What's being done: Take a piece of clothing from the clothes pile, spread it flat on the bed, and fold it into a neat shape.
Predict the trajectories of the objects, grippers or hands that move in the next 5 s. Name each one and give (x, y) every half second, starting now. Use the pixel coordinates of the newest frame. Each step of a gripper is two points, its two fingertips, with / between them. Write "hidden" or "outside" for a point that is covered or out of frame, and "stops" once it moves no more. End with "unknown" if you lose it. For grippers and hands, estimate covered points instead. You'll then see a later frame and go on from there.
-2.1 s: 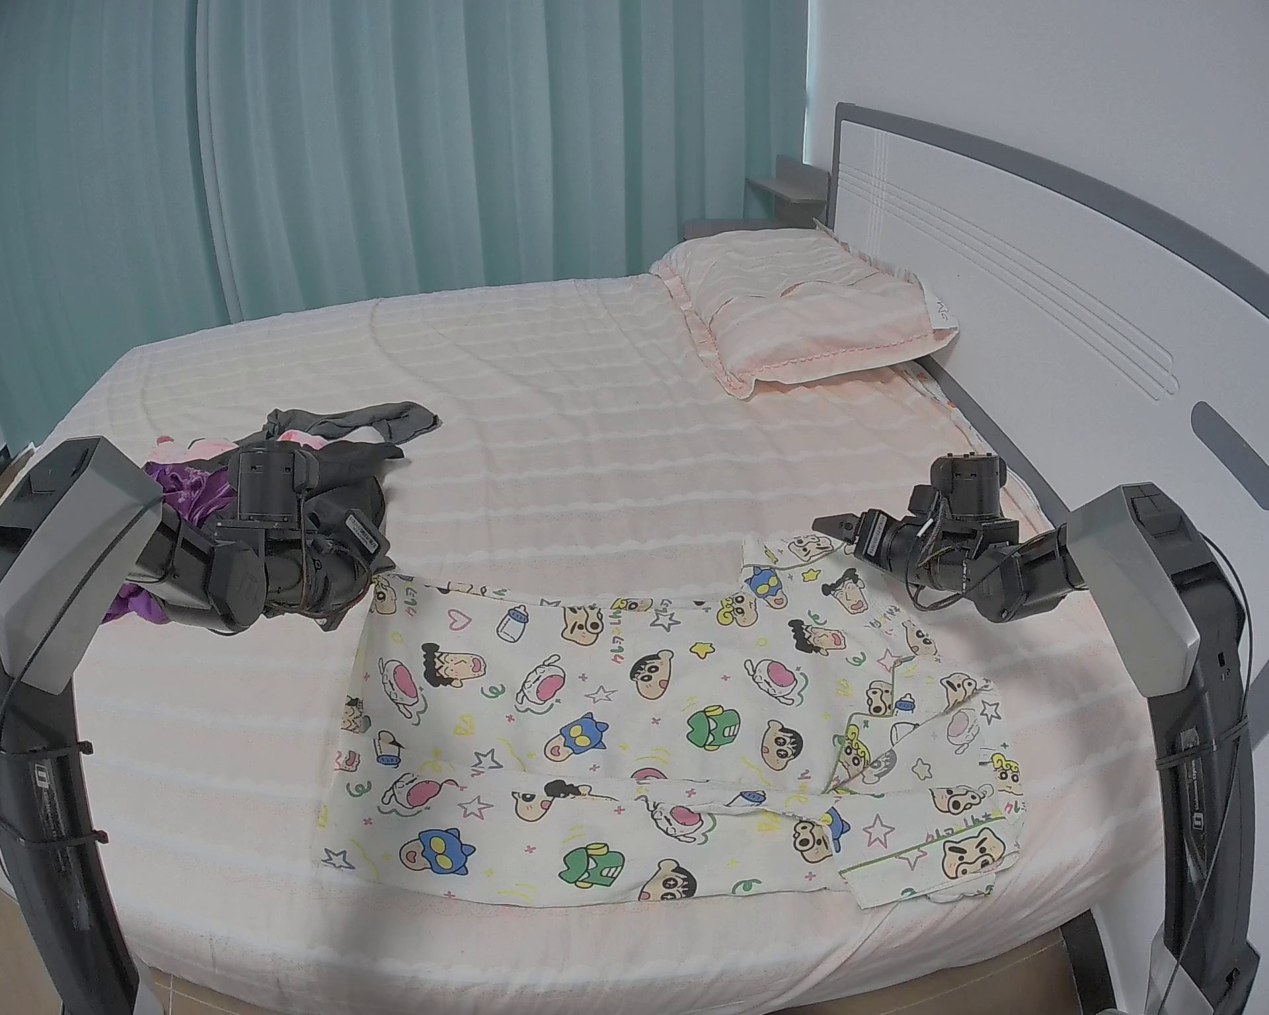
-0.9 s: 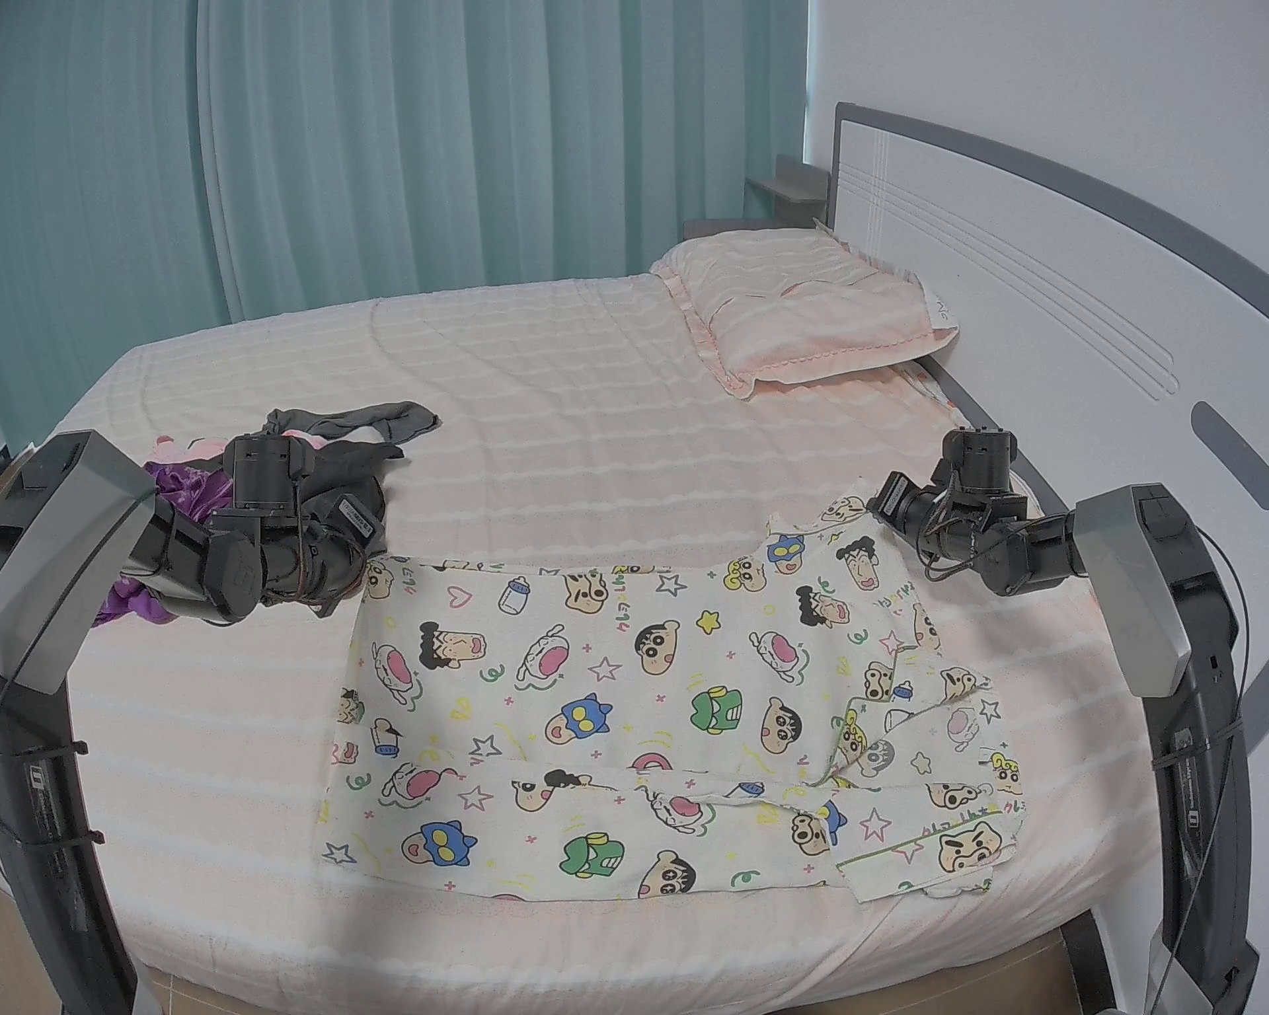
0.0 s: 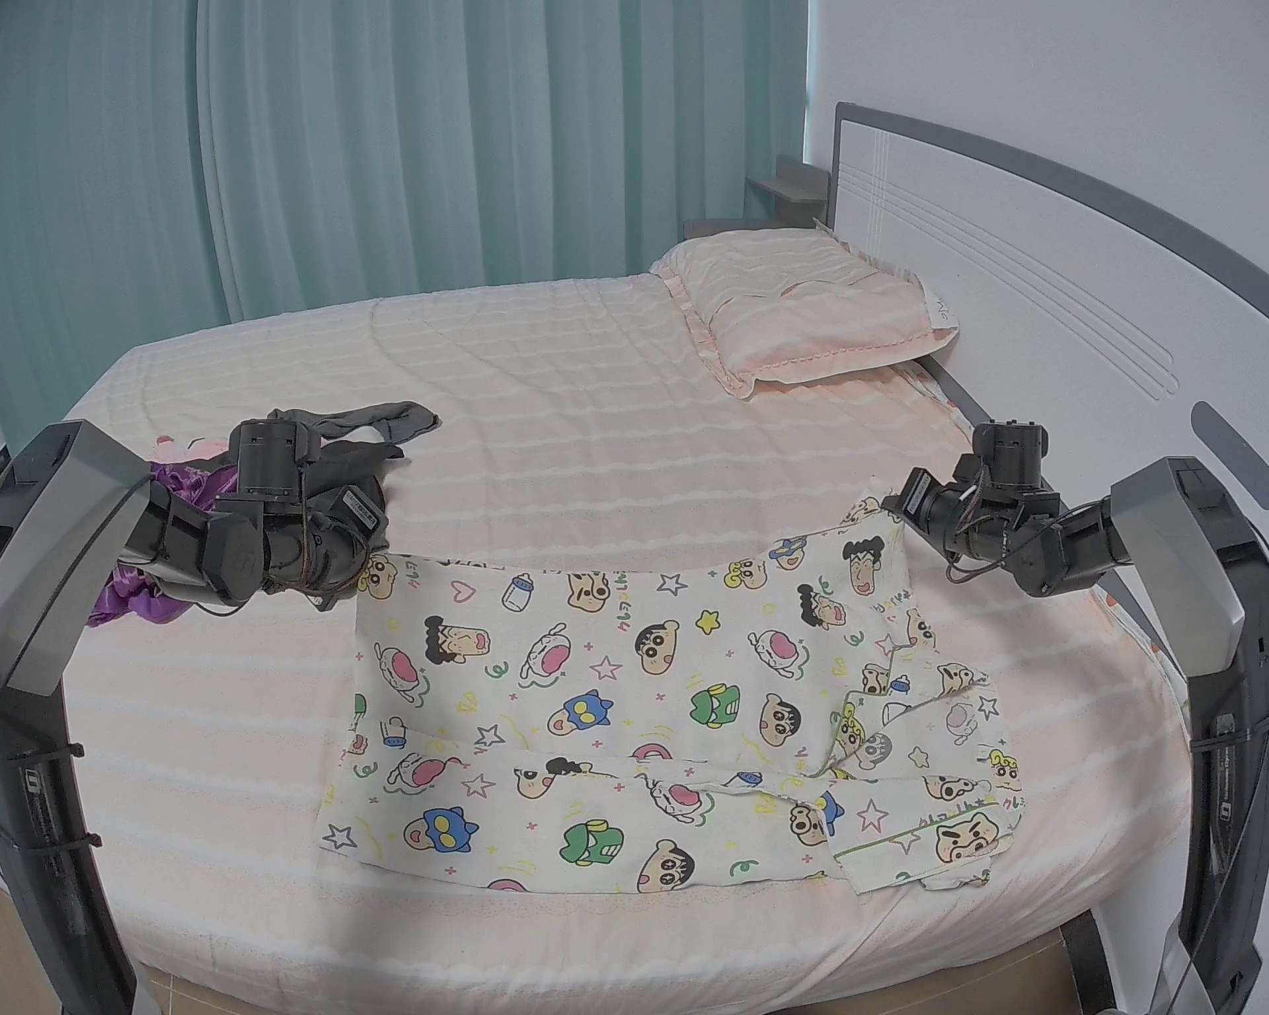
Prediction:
white cartoon-print shirt: (672, 714) (670, 734) (669, 760) (670, 770) stops
robot's left gripper: (379, 549)/(382, 546) (378, 583)/(381, 579) (371, 644)/(374, 641) (375, 695)/(378, 692) (380, 724)/(384, 722) (347, 755)/(402, 697) (317, 732)/(345, 644) (336, 730)/(359, 635) (342, 737)/(365, 642) stops
robot's right gripper: (890, 505)/(892, 507) (923, 539)/(925, 541) (945, 608)/(946, 609) (957, 690)/(959, 691) (968, 721)/(969, 722) (939, 712)/(986, 726) (941, 723)/(992, 738) (921, 718)/(975, 730) (950, 724)/(952, 725) (954, 715)/(956, 716) (950, 674)/(952, 674)

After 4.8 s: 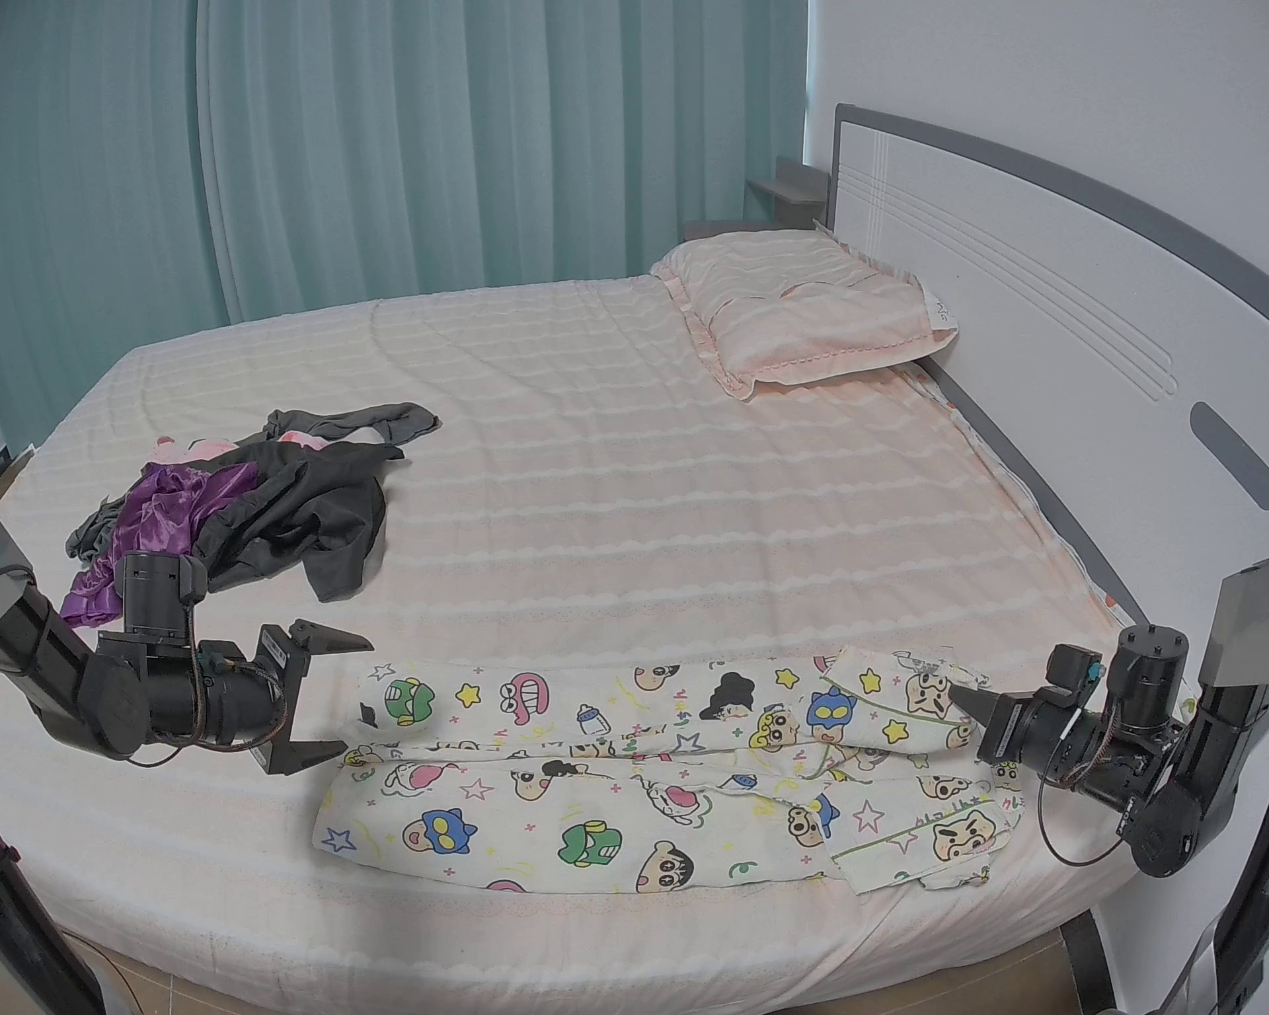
robot's left gripper: (344, 742)/(368, 648) (346, 743)/(370, 650) (347, 746)/(371, 652) (352, 747)/(376, 654) (354, 752)/(379, 659) (356, 754)/(381, 662) (356, 755)/(381, 663) (356, 755)/(382, 663) (356, 754)/(381, 662) (360, 755)/(387, 663) (366, 765)/(394, 673)
robot's right gripper: (954, 690)/(956, 690) (931, 651)/(933, 651) (917, 637)/(924, 637) (913, 614)/(978, 625) (924, 662)/(982, 697) (892, 668)/(948, 706) (931, 715)/(934, 716) (964, 725)/(967, 727) (943, 710)/(994, 746) (946, 655)/(1005, 705) (943, 650)/(1003, 700)

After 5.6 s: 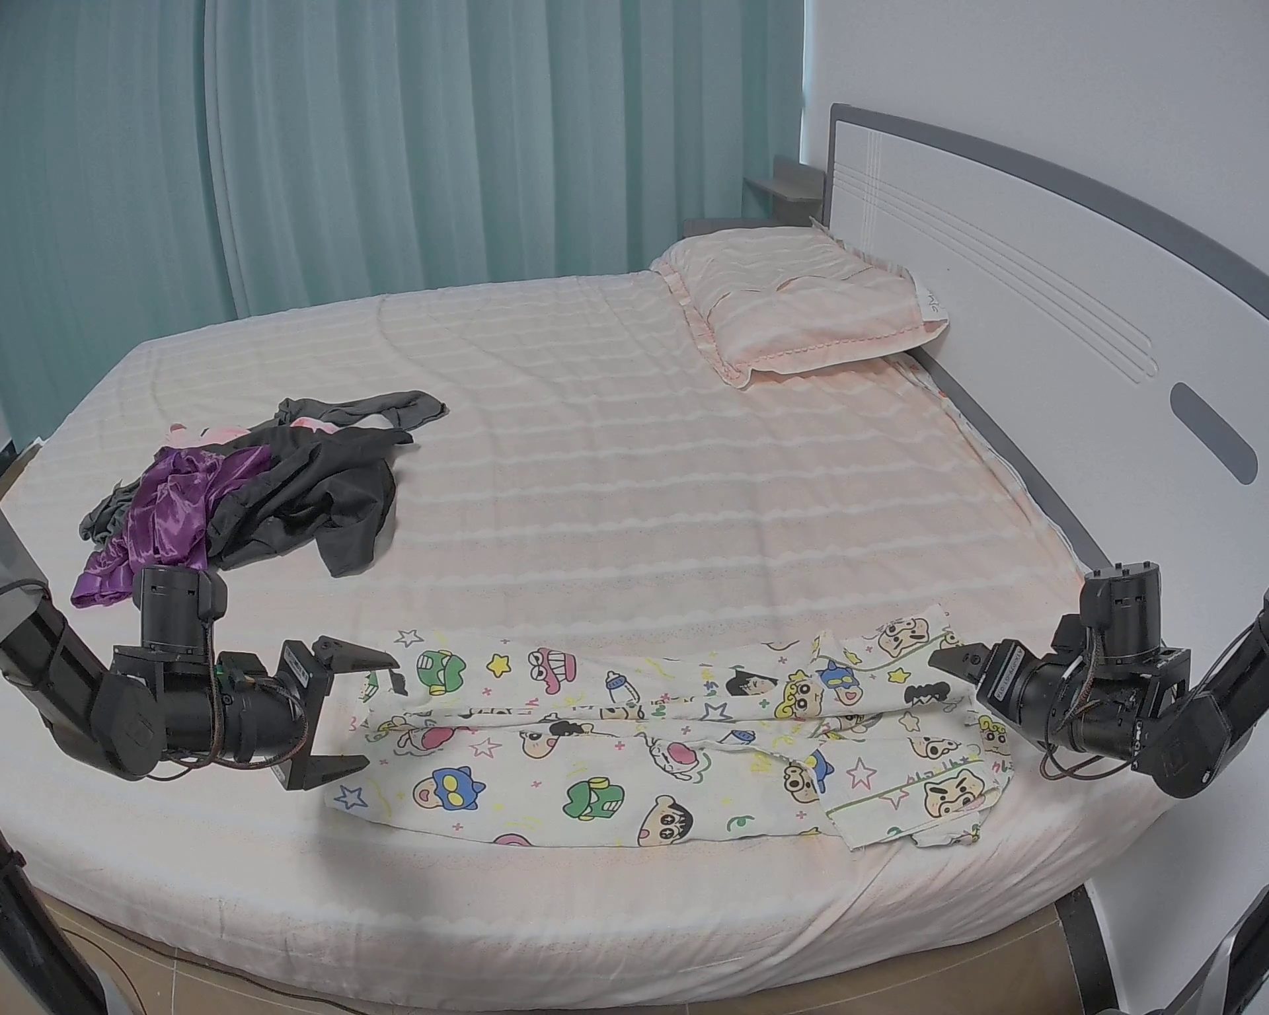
white cartoon-print shirt: (678, 739) (725, 738) (769, 745) stops
robot's left gripper: (365, 757)/(393, 665) (364, 759)/(391, 667) (378, 752)/(410, 661) (479, 710)/(533, 627) (487, 719)/(550, 652) (486, 694)/(549, 629) (508, 684)/(541, 650) (498, 652)/(501, 649) (499, 646)/(502, 643) (465, 696)/(521, 630) (449, 736)/(506, 668)
robot's right gripper: (935, 660)/(996, 708) (938, 655)/(1000, 704) (937, 653)/(1001, 701) (915, 669)/(982, 714) (912, 666)/(981, 710) (908, 669)/(976, 713) (906, 678)/(975, 720) (904, 681)/(973, 722) (912, 677)/(980, 720) (963, 650)/(1023, 700) (978, 653)/(1034, 705)

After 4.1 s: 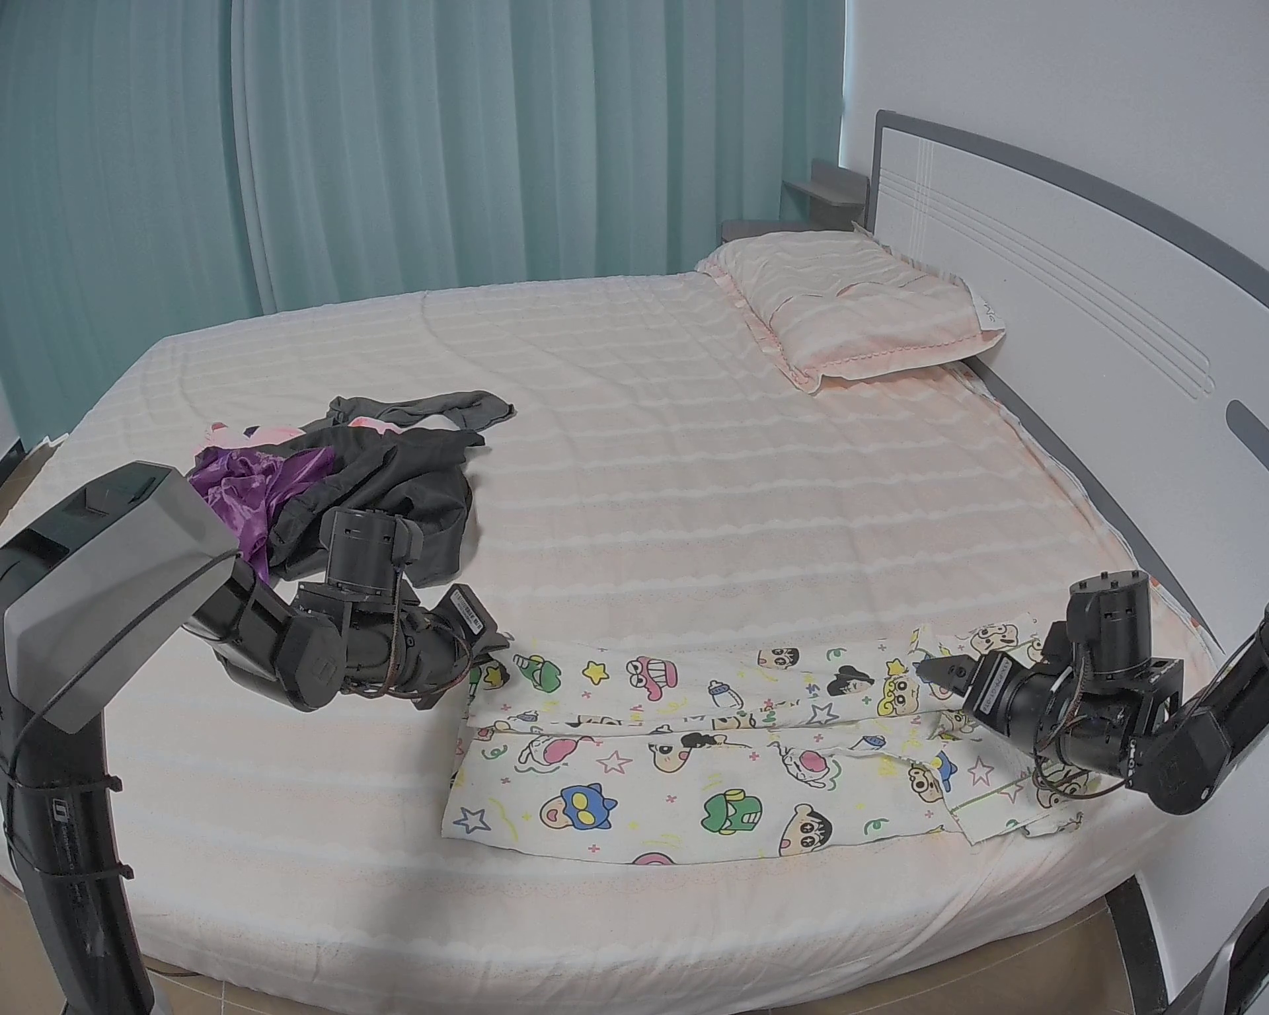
robot's left gripper: (498, 650)/(504, 643) (460, 705)/(516, 639) (448, 740)/(505, 672) (449, 739)/(502, 668) (448, 743)/(501, 672) (449, 741)/(506, 675) (456, 754)/(521, 700) (427, 745)/(493, 686) (457, 764)/(531, 714) (475, 758)/(548, 706) (507, 754)/(557, 722)
robot's right gripper: (923, 669)/(989, 714) (965, 652)/(1025, 702) (977, 655)/(1032, 707) (978, 656)/(1012, 699) (1011, 672)/(1014, 675) (987, 654)/(1040, 706) (947, 661)/(1015, 707) (932, 663)/(1003, 708) (916, 670)/(989, 714) (911, 673)/(984, 716) (906, 662)/(979, 706)

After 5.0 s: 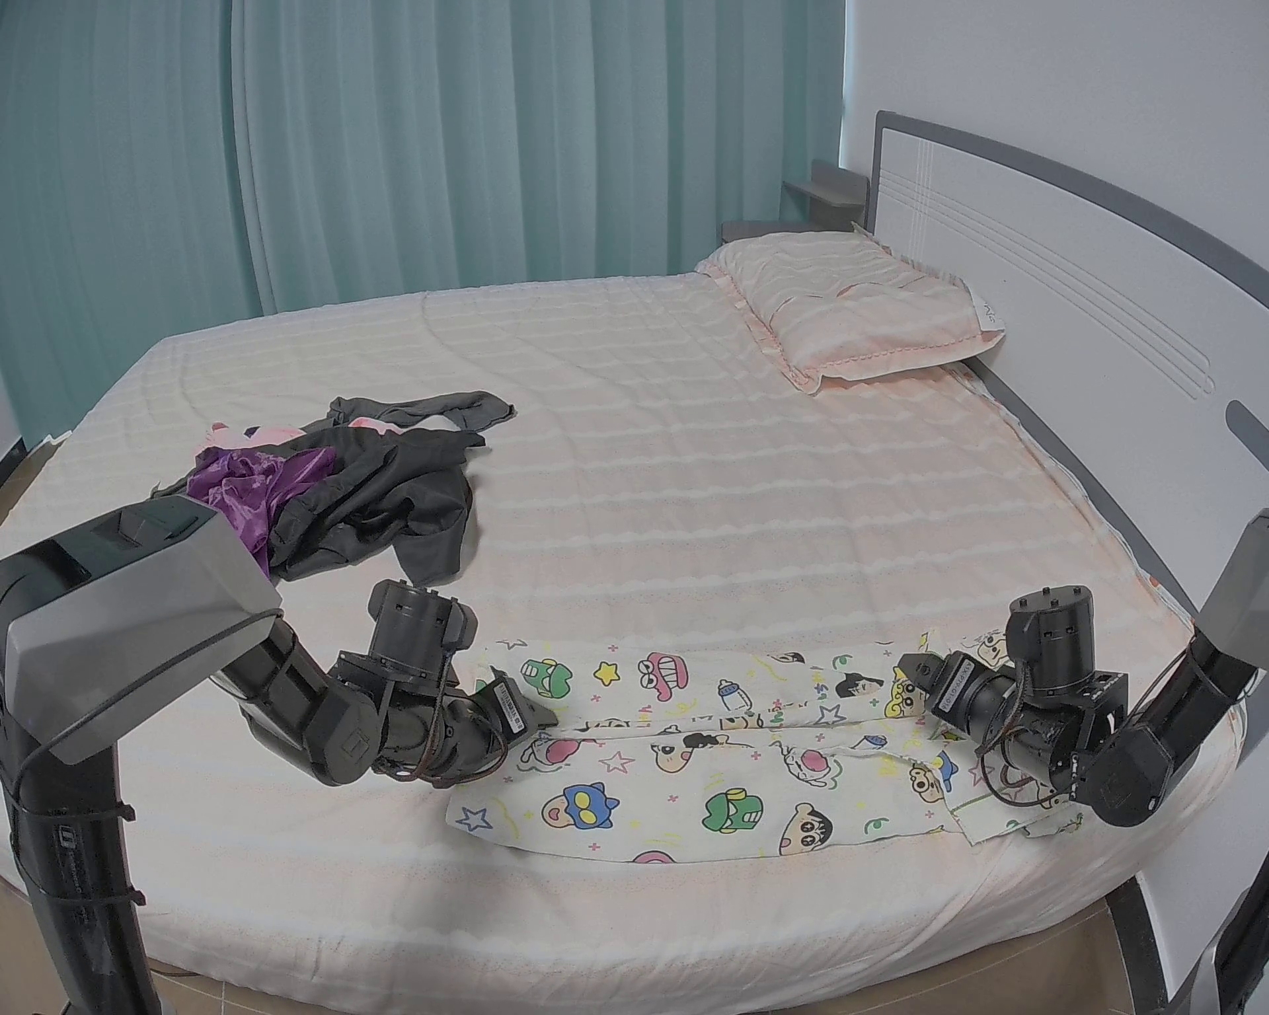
white cartoon-print shirt: (779, 745) (731, 745) (683, 744) (611, 744) (476, 742) (447, 737) (518, 755) (554, 764) (561, 767) (561, 762) (561, 756)
robot's left gripper: (507, 754)/(557, 722) (500, 724)/(505, 720) (423, 699)/(427, 695) (277, 661)/(279, 657) (128, 609)/(129, 603) (165, 567)/(166, 562) (403, 618)/(407, 613) (611, 670)/(617, 667) (651, 713)/(667, 704) (608, 716)/(698, 644) (520, 755)/(602, 666)
robot's right gripper: (906, 662)/(979, 706) (908, 664)/(980, 708) (921, 652)/(991, 698) (932, 634)/(1000, 684) (937, 631)/(1004, 682) (937, 630)/(1004, 681) (937, 630)/(1003, 680) (934, 632)/(1002, 681) (931, 636)/(999, 685) (930, 639)/(997, 687) (920, 645)/(989, 693)

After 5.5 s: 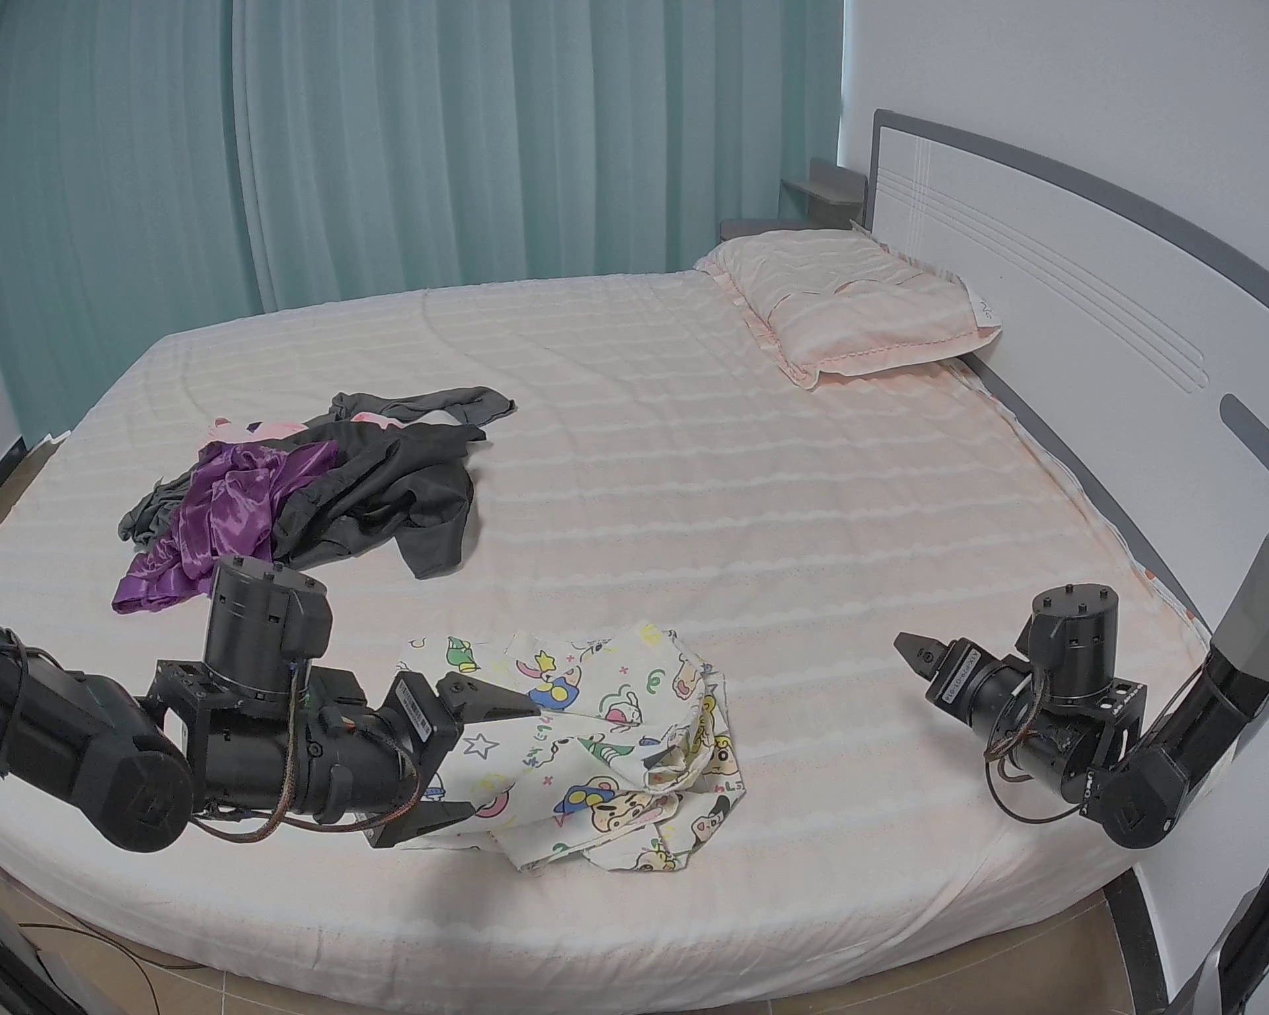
white cartoon-print shirt: (561, 749) (561, 736) (590, 728) (648, 733) (668, 737) stops
robot's left gripper: (471, 804)/(531, 709) (449, 791)/(500, 690) (432, 786)/(475, 684) (430, 791)/(473, 690) (436, 793)/(480, 694) (437, 799)/(480, 701) (440, 805)/(484, 708) (442, 808)/(487, 711) (440, 805)/(484, 708) (405, 768)/(431, 666) (399, 771)/(424, 670)
robot's right gripper: (903, 641)/(973, 687) (893, 651)/(964, 696) (896, 643)/(965, 689) (858, 672)/(930, 710) (783, 732)/(869, 751) (773, 753)/(830, 752) (845, 777)/(849, 777) (822, 801)/(893, 796) (806, 662)/(895, 674) (634, 670)/(723, 698) (610, 652)/(694, 681)

